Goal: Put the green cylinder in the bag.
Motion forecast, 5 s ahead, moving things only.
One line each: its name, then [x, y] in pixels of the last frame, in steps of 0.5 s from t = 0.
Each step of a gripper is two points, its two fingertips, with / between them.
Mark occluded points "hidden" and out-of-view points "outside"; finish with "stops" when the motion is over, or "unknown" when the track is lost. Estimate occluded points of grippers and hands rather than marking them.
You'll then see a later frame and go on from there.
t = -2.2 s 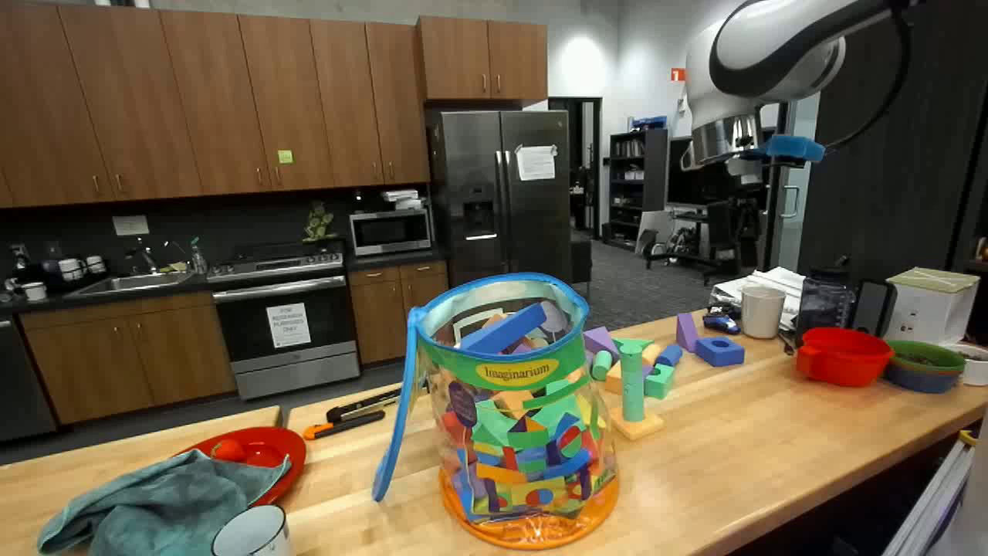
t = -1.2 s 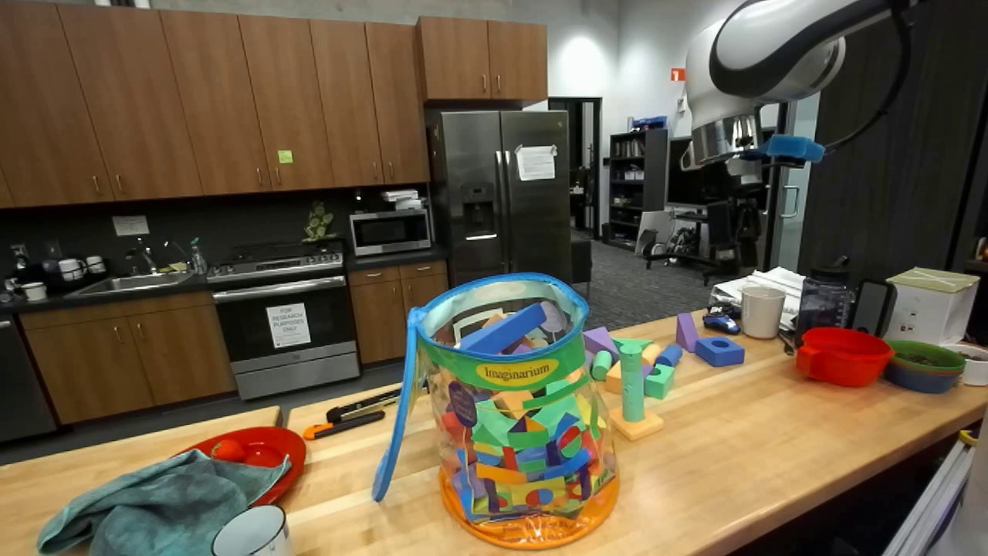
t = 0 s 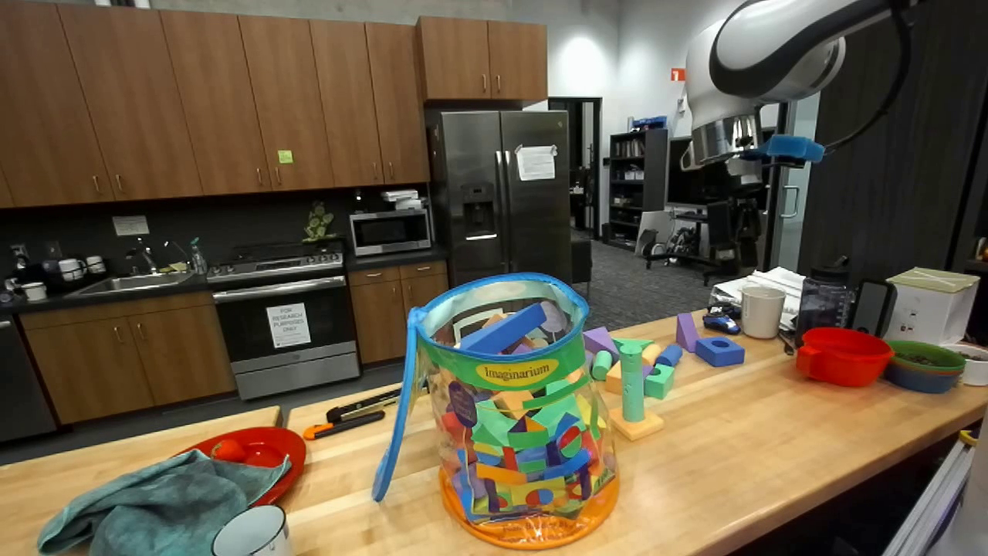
gripper: [749, 269]/[732, 278] [749, 269]/[732, 278] [737, 283]/[724, 296] [678, 304]/[670, 325] [650, 316]/[638, 338] [649, 317]/[636, 339] [645, 318]/[630, 341] [637, 314]/[615, 333] [649, 332]/[625, 351] [654, 353]/[630, 372] [650, 364]/[632, 380]

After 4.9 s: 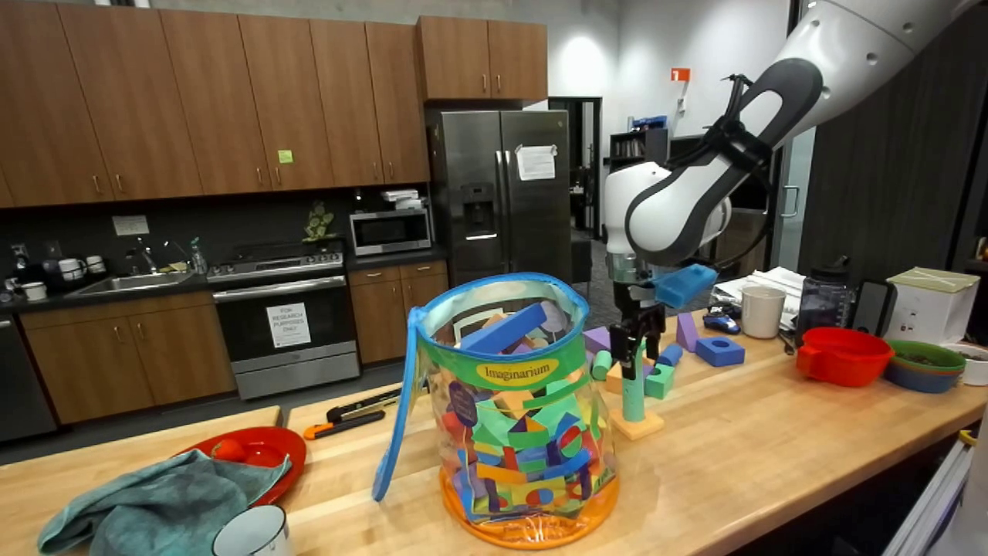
green foam cylinder: [631, 385] [631, 385] [628, 379] [626, 357] [618, 326] [607, 294] [607, 263] [577, 231] [552, 210] [525, 244] [474, 334]
orange square foam block: [636, 422] [636, 422] [631, 416] [629, 394] [622, 363] [612, 331] [610, 301] [573, 278] [545, 260] [523, 295] [500, 385]
gripper: [652, 359]/[630, 378] [644, 372]/[635, 380] [641, 369]/[632, 377] [637, 347]/[629, 356] [631, 317]/[623, 326] [622, 281]/[614, 290] [622, 246]/[614, 255] [594, 216]/[585, 222] [573, 187]/[564, 191] [545, 214]/[535, 220] [512, 230]/[494, 241]

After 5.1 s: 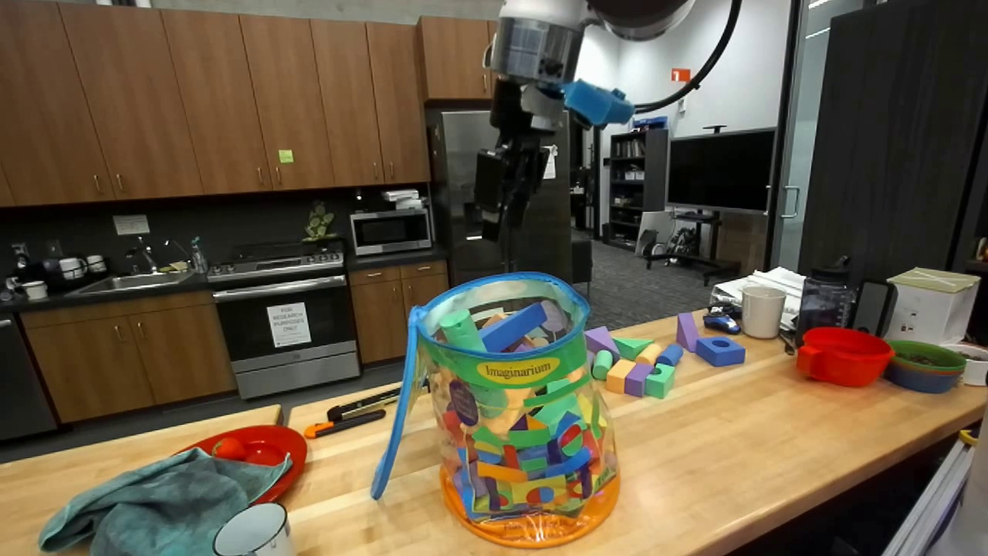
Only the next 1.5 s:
gripper: [513, 230]/[492, 241] [521, 210]/[488, 220] [559, 185]/[526, 188] [593, 195]/[560, 197]

